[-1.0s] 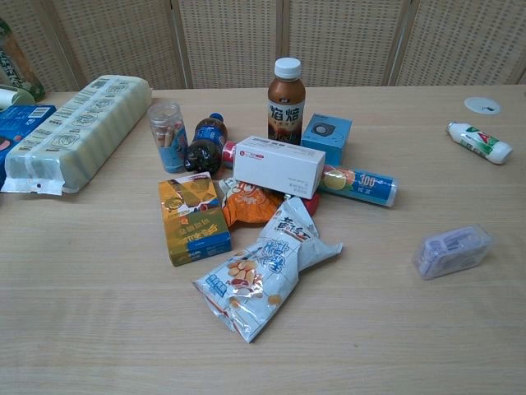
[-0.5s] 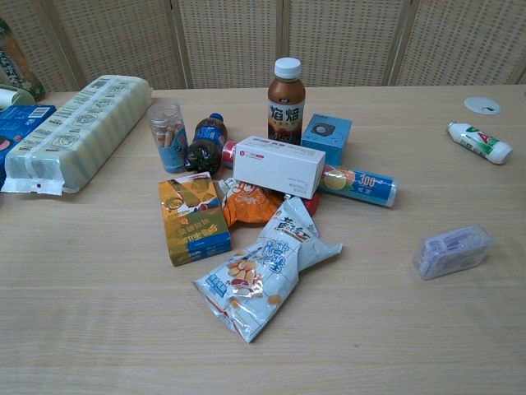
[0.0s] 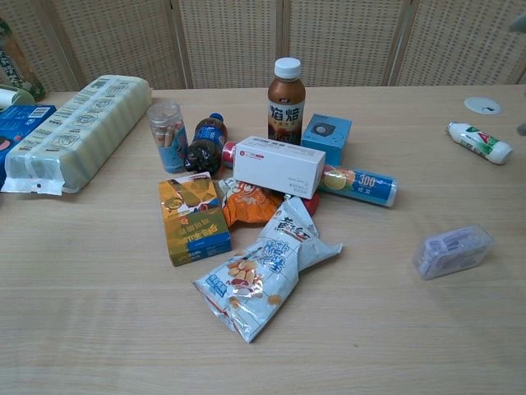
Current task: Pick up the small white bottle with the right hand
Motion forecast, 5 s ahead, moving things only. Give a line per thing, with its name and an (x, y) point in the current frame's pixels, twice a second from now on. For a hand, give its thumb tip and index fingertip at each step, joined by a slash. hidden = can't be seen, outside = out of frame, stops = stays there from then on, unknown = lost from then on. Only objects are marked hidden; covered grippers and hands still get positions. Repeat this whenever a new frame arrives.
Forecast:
small white bottle with green label: (480, 143) (480, 143) (480, 143) (480, 143) (480, 143) (480, 143) (480, 148) (476, 163) (481, 147) (484, 101) hidden
five-fingered robot hand: (519, 130)/(510, 30) (448, 108)/(439, 33) (425, 111)/(421, 55) (440, 126)/(444, 78) (459, 141)/(469, 96) (457, 153)/(469, 111) (457, 166)/(461, 120) (457, 172)/(461, 143) (459, 158)/(467, 122) (457, 114)/(469, 69) (495, 45)/(512, 12)

